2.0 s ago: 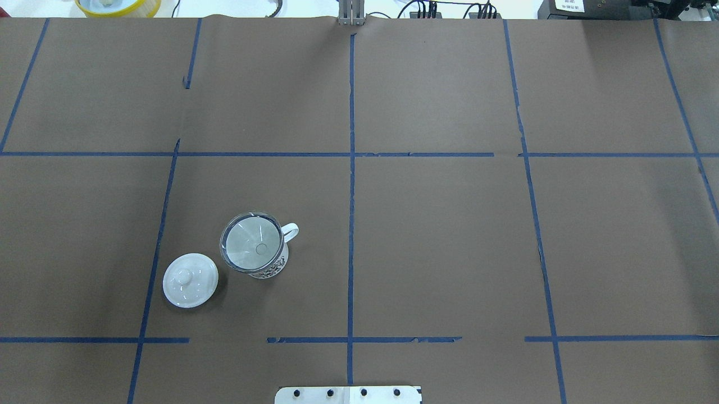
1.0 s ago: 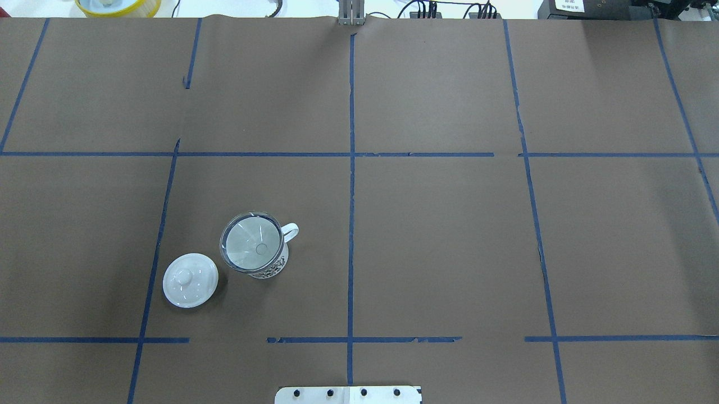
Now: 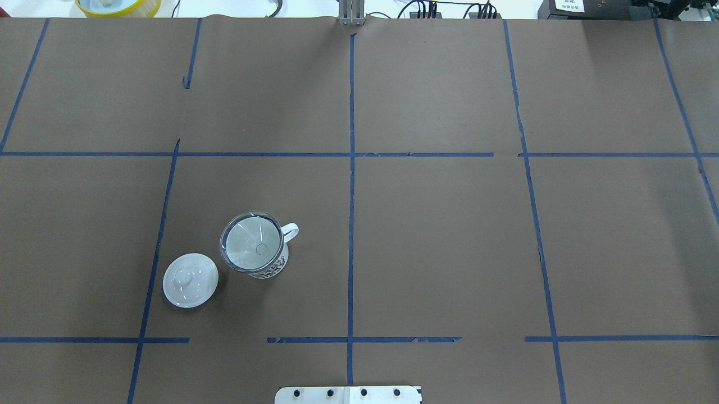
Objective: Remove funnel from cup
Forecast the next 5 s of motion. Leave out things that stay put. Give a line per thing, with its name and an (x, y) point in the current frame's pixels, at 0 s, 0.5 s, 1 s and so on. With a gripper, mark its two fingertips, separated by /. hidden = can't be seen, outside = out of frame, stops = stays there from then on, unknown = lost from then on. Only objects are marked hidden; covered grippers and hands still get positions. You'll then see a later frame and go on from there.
clear funnel: (253, 244) (253, 244) (253, 244) (253, 244) (253, 244) (253, 244) (253, 244) (243, 232) (234, 194) (233, 130) (235, 107)
robot's left gripper: outside (56, 126)/(99, 102) (164, 162)/(209, 136) (214, 203)/(257, 180) (242, 223)/(281, 201) (255, 237)/(291, 218) (270, 234)/(283, 226) (276, 224)/(278, 223) (255, 169)/(257, 168) (253, 96)/(255, 95) (239, 48)/(240, 46)

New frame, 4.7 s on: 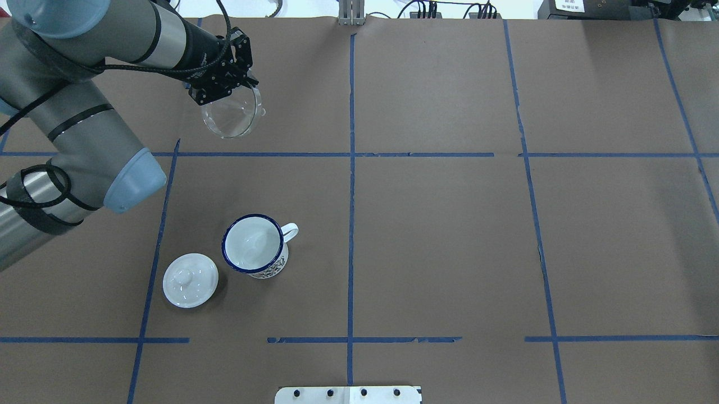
robot's left gripper: (251, 83)/(252, 81) (238, 47)/(238, 45) (243, 69)/(244, 68) (246, 81)/(246, 79) (247, 90)/(248, 89) (244, 99)/(249, 82) (221, 131)/(237, 95) (161, 195)/(192, 163) (151, 264)/(186, 231) (158, 286)/(191, 251) (168, 285)/(198, 253)

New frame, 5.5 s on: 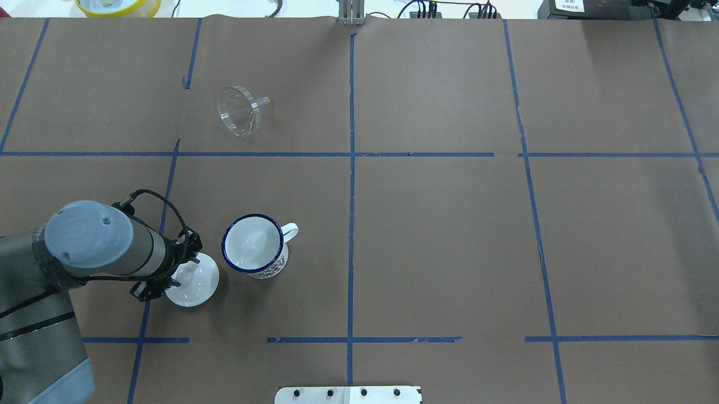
white round lid: (191, 279) (194, 277) (193, 262) (191, 244) (206, 241) (233, 247) (251, 251) (253, 249) (254, 248) (255, 247) (254, 242)
robot's left gripper: (174, 284)/(196, 259) (179, 282)/(194, 264) (172, 273)/(184, 259) (153, 245)/(167, 229) (205, 236)/(219, 220) (229, 249)/(242, 234) (239, 251)/(252, 237) (240, 250)/(253, 236) (240, 249)/(254, 235) (242, 247)/(256, 233) (241, 241)/(255, 228)

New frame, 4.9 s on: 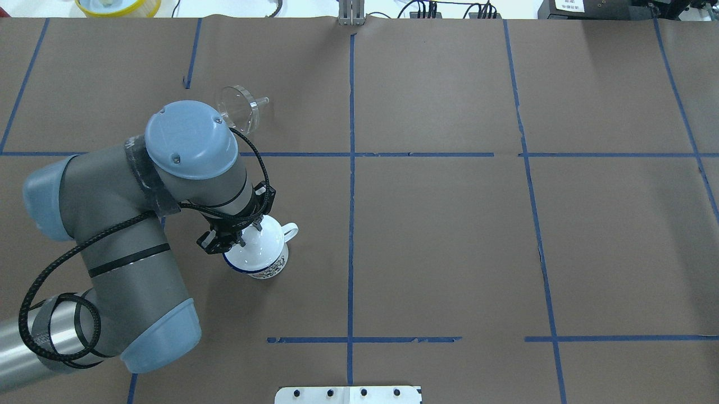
robot's left gripper: (241, 241)/(255, 228) (238, 238)/(252, 225) (238, 238)/(253, 226) (240, 239)/(254, 226) (235, 242)/(255, 224) (210, 227)/(252, 198) (116, 170)/(167, 157) outside/(10, 132) outside outside outside

